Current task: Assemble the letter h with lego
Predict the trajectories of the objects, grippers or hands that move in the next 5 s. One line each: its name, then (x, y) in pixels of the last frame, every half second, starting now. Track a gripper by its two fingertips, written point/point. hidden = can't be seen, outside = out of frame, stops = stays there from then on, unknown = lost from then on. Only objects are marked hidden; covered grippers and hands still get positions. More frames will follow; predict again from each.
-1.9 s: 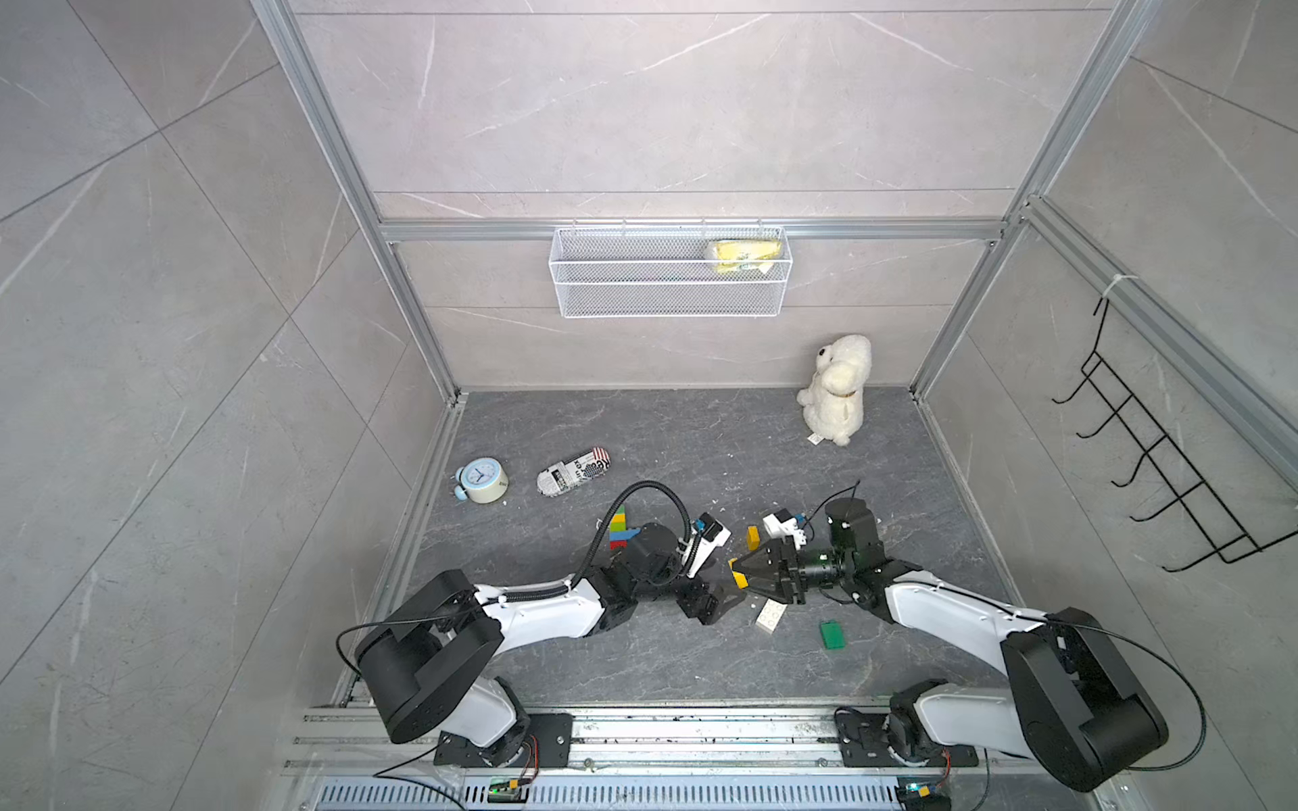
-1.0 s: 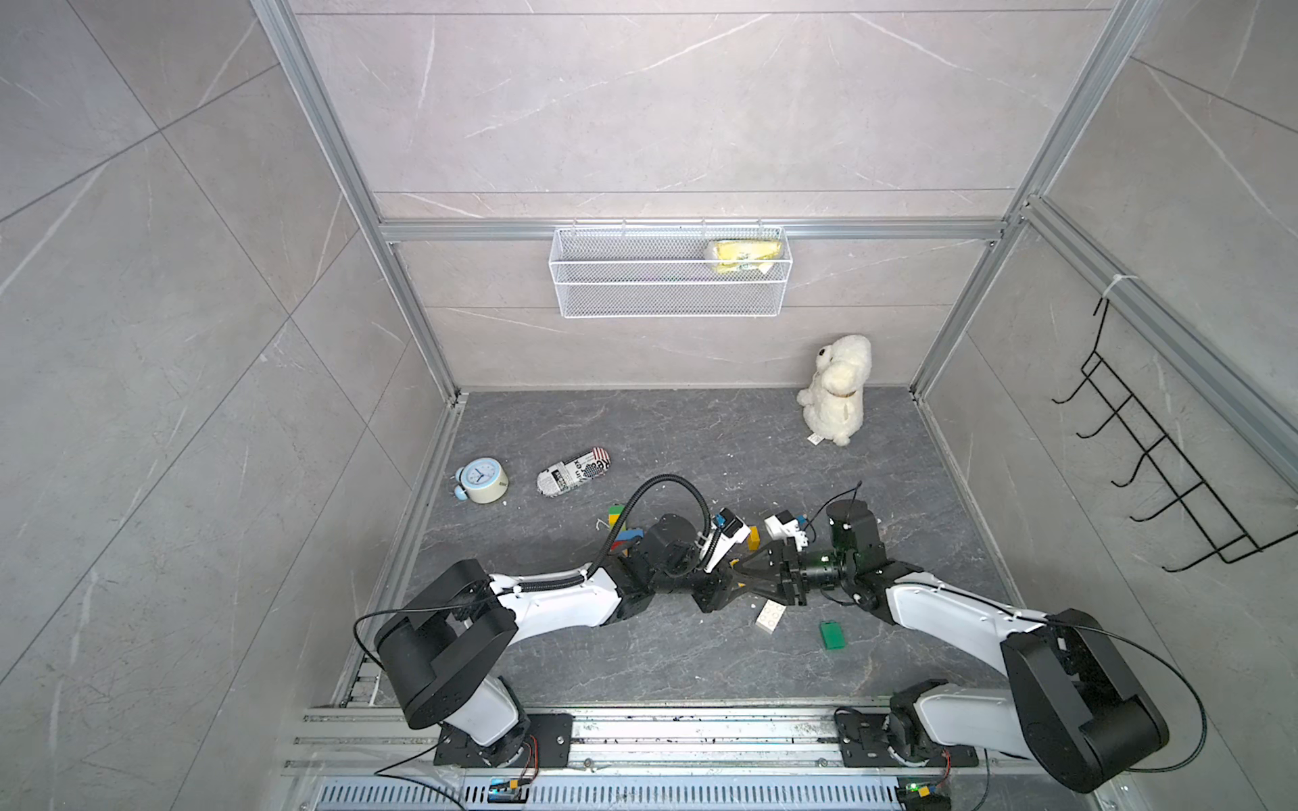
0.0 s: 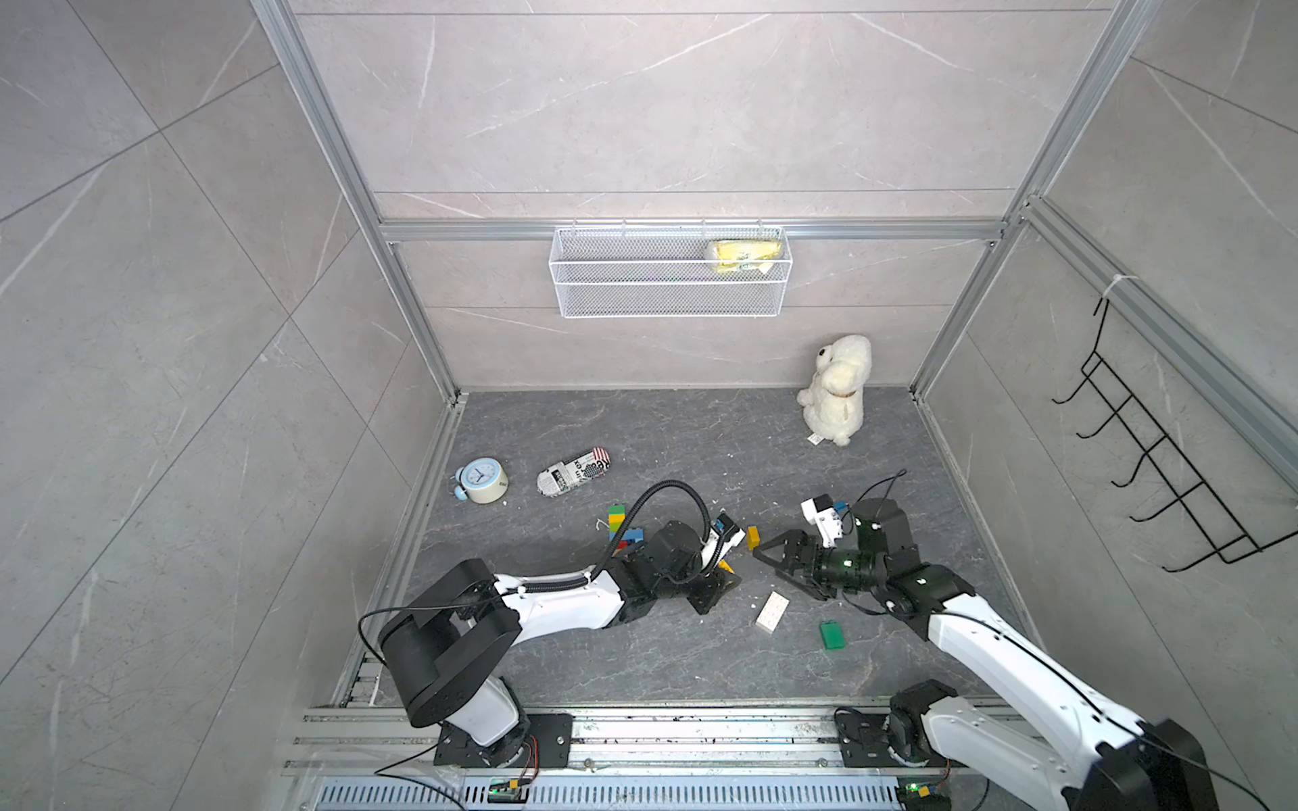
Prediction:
robot's left gripper: (727, 569)/(738, 582) (724, 575)/(735, 588) (715, 567)/(736, 589) (726, 528)/(762, 557) (660, 541)/(708, 559) (627, 543)/(676, 550) (624, 543)/(672, 551) (624, 542)/(671, 549) (625, 542)/(672, 550) (626, 545)/(673, 554) (639, 552)/(684, 565)
robot's right gripper: (754, 552)/(776, 571) (778, 571)/(812, 586) (779, 572)/(815, 588) (797, 585)/(835, 600) (805, 613)/(846, 623) (819, 625)/(859, 634) (814, 629)/(852, 634) (803, 625)/(843, 634) (795, 626)/(832, 638) (796, 622)/(827, 635) (800, 604)/(816, 609)

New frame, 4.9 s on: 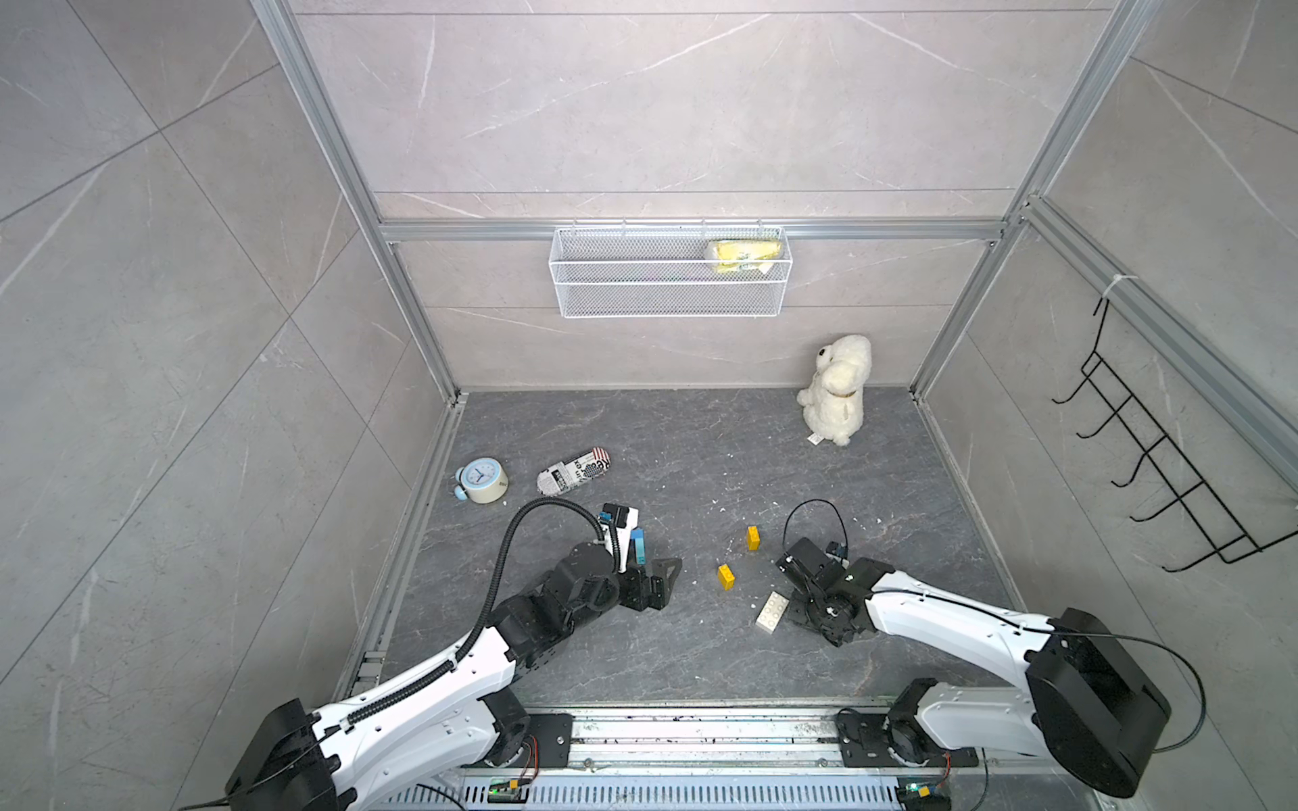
green lego brick: hidden (732, 562) (721, 570) (718, 572) (702, 565) (689, 560) hidden hidden hidden hidden hidden
robot's left gripper: (635, 551)/(680, 563) (668, 538)/(707, 542) (698, 554)/(724, 545) (722, 562)/(733, 558) (709, 561)/(717, 558) (679, 543)/(687, 542) (685, 538)/(700, 538) (677, 529)/(712, 531) (678, 531)/(720, 531) (602, 551)/(656, 555) (581, 557)/(636, 558)
robot's right gripper: (803, 613)/(818, 619) (739, 569)/(752, 564) (711, 583)/(720, 572) (711, 579)/(719, 567) (705, 581)/(736, 552) (762, 540)/(803, 543) (769, 544)/(810, 551) (775, 546)/(817, 555) (770, 551)/(804, 557) (762, 598)/(805, 603) (754, 608)/(798, 614)

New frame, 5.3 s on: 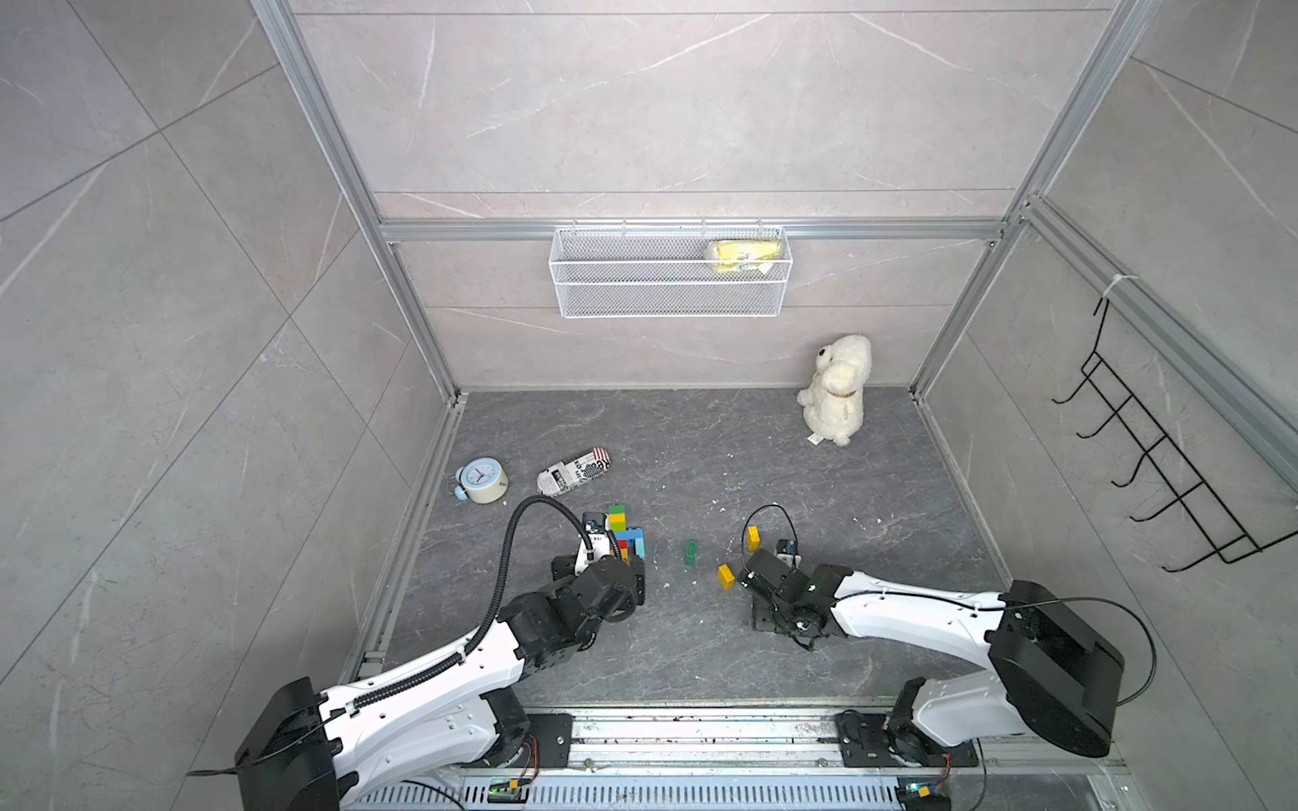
white lego brick: hidden hidden hidden hidden (659, 633) hidden hidden hidden hidden hidden (701, 541)
robot's left gripper: (582, 557)/(636, 559) (579, 554)/(634, 554) (526, 561)/(582, 544) (508, 567)/(565, 547) (569, 560)/(620, 563) (650, 603)/(701, 625) (639, 624)/(688, 642) (643, 631)/(679, 643) (653, 621)/(687, 631) (698, 543)/(733, 549) (689, 539)/(722, 543)
robot's right gripper: (759, 612)/(791, 615) (758, 611)/(776, 609) (674, 644)/(684, 628) (651, 645)/(667, 611) (696, 566)/(735, 537) (782, 537)/(825, 554) (786, 539)/(825, 558) stops

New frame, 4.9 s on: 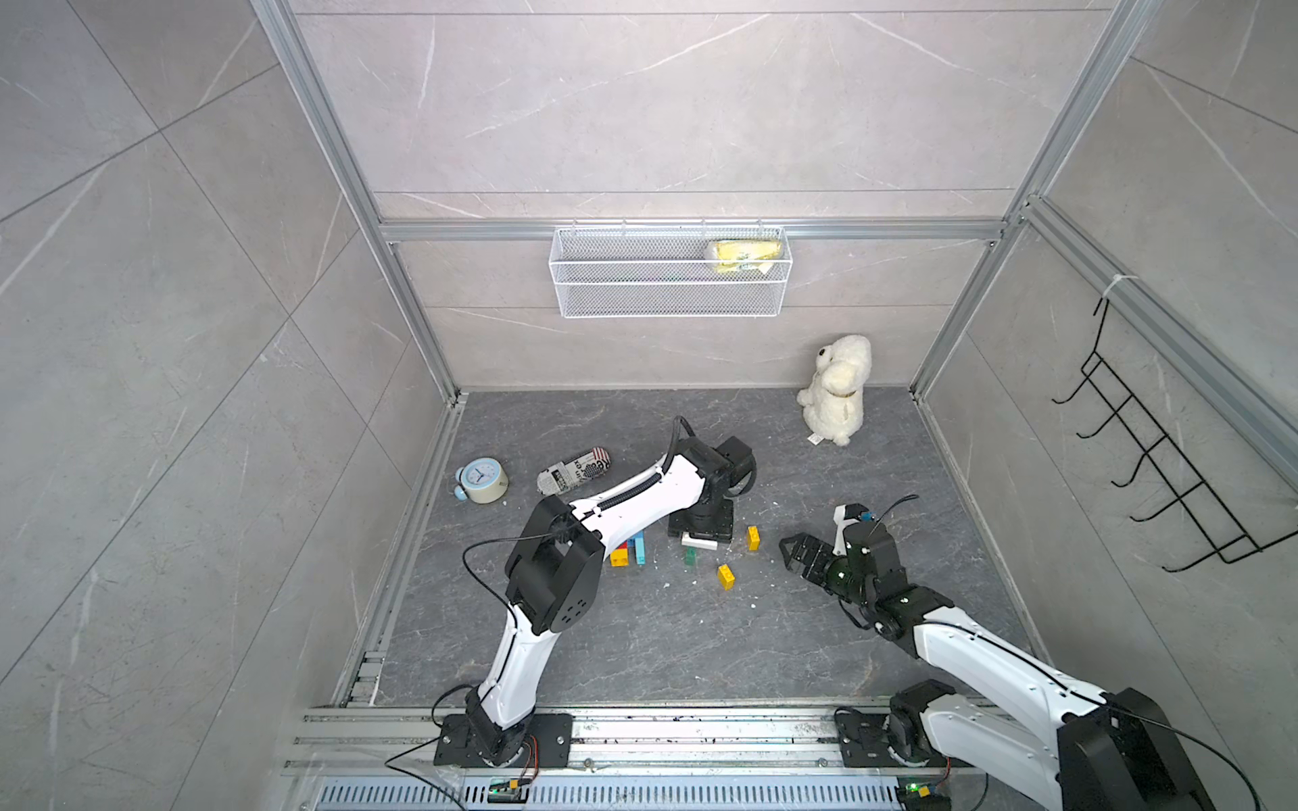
yellow lego brick: (726, 576) (726, 576) (726, 576) (726, 577) (727, 577) (730, 574) (737, 569) (739, 565) (737, 575) (737, 589) (734, 604)
white lego brick: (700, 539) (704, 549) (704, 549) (709, 556) (714, 561) (714, 558) (720, 553) (721, 550) (718, 561) stops
robot's left gripper: (686, 537)/(720, 541) (690, 545)/(723, 549) (692, 546)/(724, 552) (696, 547)/(728, 557) (697, 551)/(728, 562) (695, 555)/(728, 560) (707, 547)/(741, 552) (709, 544)/(743, 548) (705, 557)/(739, 561) (705, 564)/(739, 569) (698, 567)/(732, 571)
robot's right gripper: (781, 543)/(817, 561) (779, 544)/(815, 562) (779, 545)/(815, 562) (778, 546)/(813, 563) (775, 547)/(811, 564) (774, 547)/(808, 564) (761, 548)/(780, 557) (742, 573)/(757, 577) (726, 586)/(746, 580) stops

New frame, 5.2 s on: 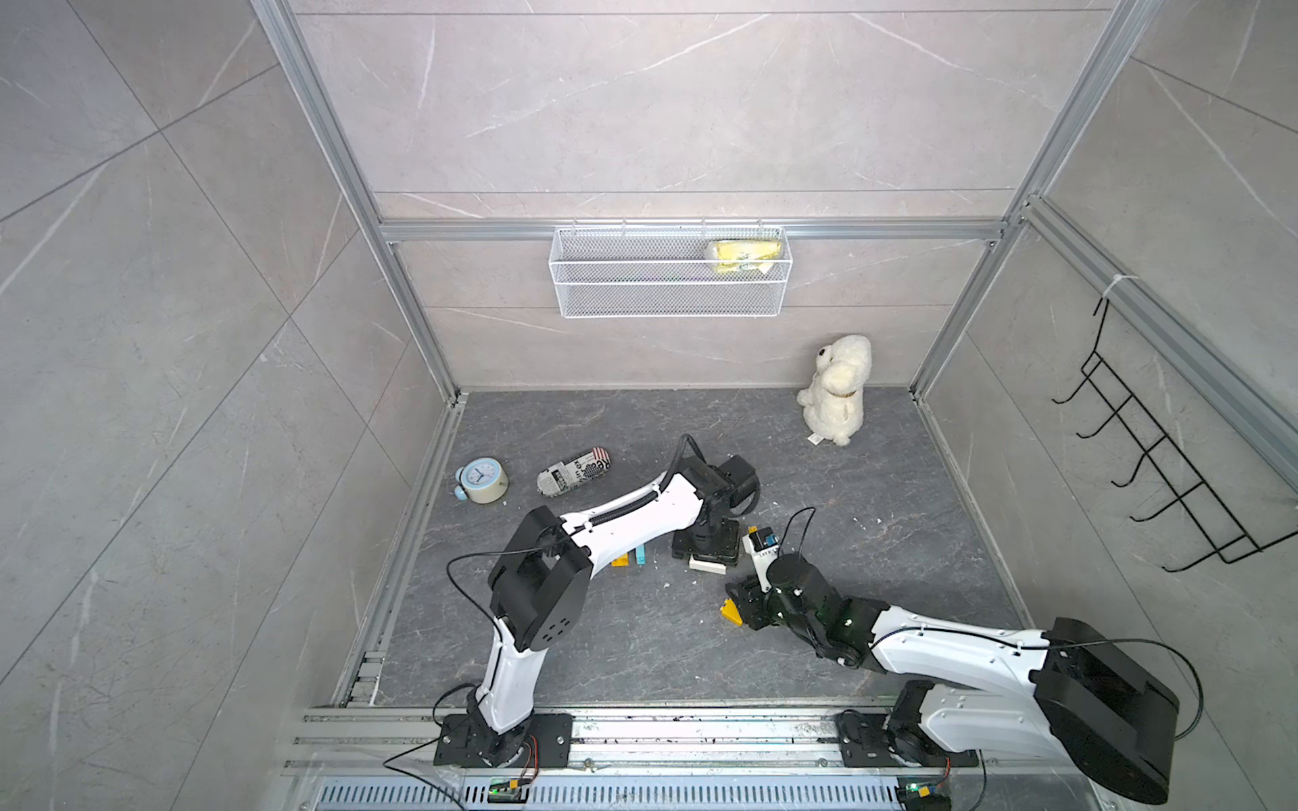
yellow lego brick: (732, 610) (734, 612) (736, 614) hidden hidden (730, 622) (718, 610) (718, 610) (723, 594) (735, 574) (742, 580)
white lego brick: (708, 564) (651, 606) stops
robot's left gripper: (694, 560)/(728, 564) (635, 599)/(669, 604) (632, 615)/(666, 620) (632, 609)/(675, 613) (639, 610)/(683, 613) (662, 609)/(699, 604) (696, 597)/(724, 591) (705, 602)/(719, 598) (718, 592)/(725, 590) (735, 570)/(743, 570) (737, 571)/(748, 573)
robot's right gripper: (726, 588)/(748, 579) (706, 577)/(738, 565) (727, 612)/(764, 593) (724, 623)/(759, 600) (723, 618)/(744, 603) (724, 621)/(737, 612) (710, 616)/(720, 606) (707, 609)/(717, 598) (702, 612)/(727, 588) (752, 565)/(794, 555) (792, 556)/(839, 562)

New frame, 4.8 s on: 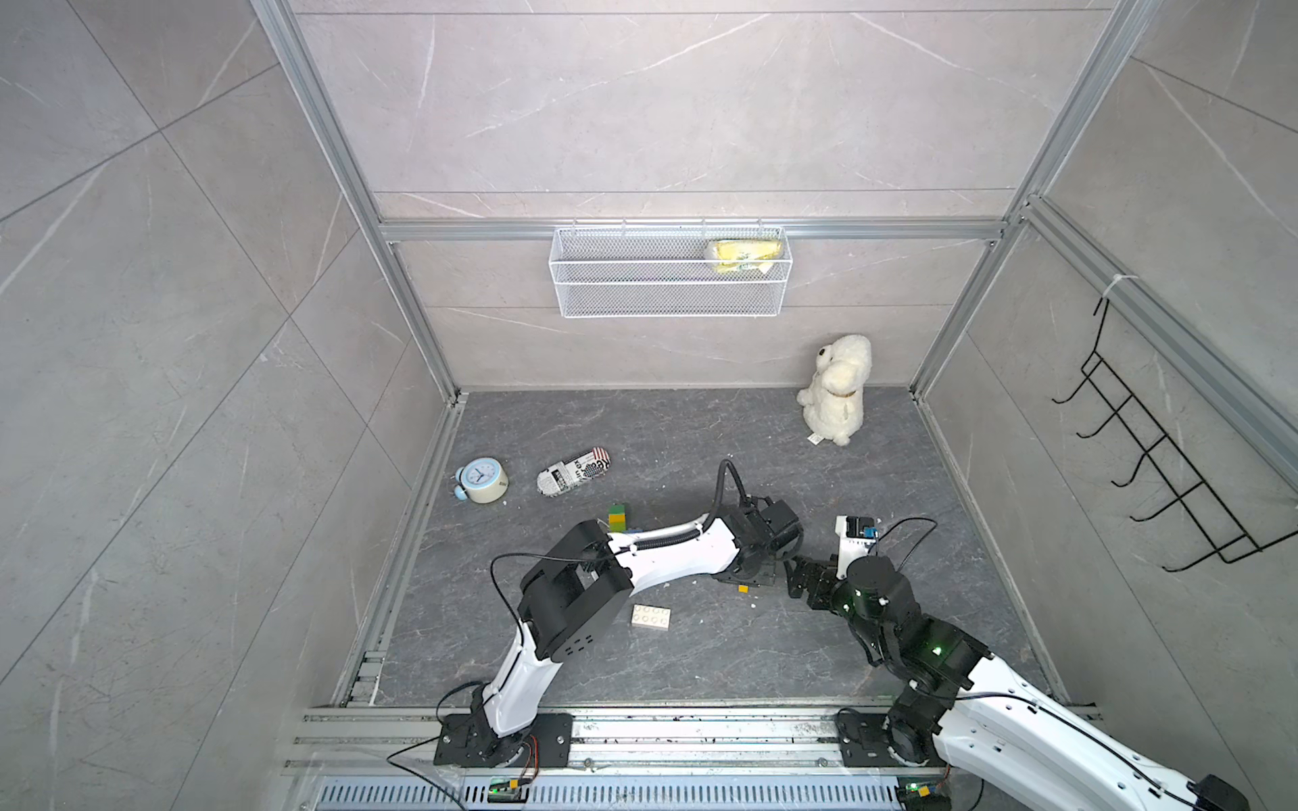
robot's left gripper: (741, 571)/(749, 571) (729, 574)/(751, 576) (706, 556)/(750, 561) (673, 552)/(713, 564) (681, 549)/(714, 564) (680, 555)/(706, 568) (680, 554)/(708, 568) (686, 553)/(706, 565) (681, 559)/(703, 561) (703, 553)/(719, 539) (726, 565)/(740, 549)
robot's right gripper: (785, 555)/(831, 557) (795, 557)/(843, 563) (795, 557)/(843, 563) (793, 559)/(841, 565) (787, 564)/(834, 568) (786, 564)/(833, 568) (786, 565)/(832, 568) (785, 563)/(830, 567) (768, 565)/(805, 562) (726, 580)/(743, 573) (716, 564)/(735, 560)

